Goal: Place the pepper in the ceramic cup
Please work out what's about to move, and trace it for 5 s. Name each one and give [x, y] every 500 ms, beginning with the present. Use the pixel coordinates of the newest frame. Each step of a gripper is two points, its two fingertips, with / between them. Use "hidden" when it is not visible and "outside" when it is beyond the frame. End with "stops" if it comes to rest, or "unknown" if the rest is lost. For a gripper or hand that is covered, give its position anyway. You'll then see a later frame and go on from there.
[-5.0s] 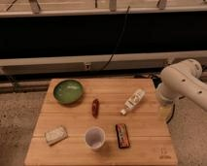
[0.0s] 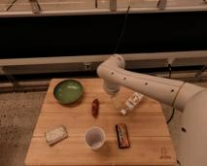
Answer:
robot's right gripper: [116, 108]/[104, 92] [114, 108]/[101, 93] [113, 107]/[98, 94] [112, 107]/[96, 95] [110, 107]/[93, 97] [108, 107]/[91, 99] [106, 109]/[87, 103] [106, 111]/[87, 105] [105, 112]/[86, 106] [105, 112]/[86, 107] [103, 113]/[87, 109]

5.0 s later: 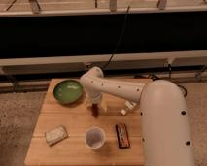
red chili pepper: [95, 108] [95, 110] [95, 112] [94, 114] [94, 116] [93, 118] [93, 119] [93, 121] [92, 123] [92, 125] [92, 127]
robot's right gripper: [103, 113]/[87, 109] [97, 113]/[92, 112] [96, 112]/[94, 112] [96, 109]/[94, 108] [96, 110]/[94, 109] [96, 111]/[94, 111] [95, 115]/[93, 114] [93, 120]/[90, 119] [93, 124]/[90, 123] [93, 127]/[90, 127] [92, 130]/[90, 130]

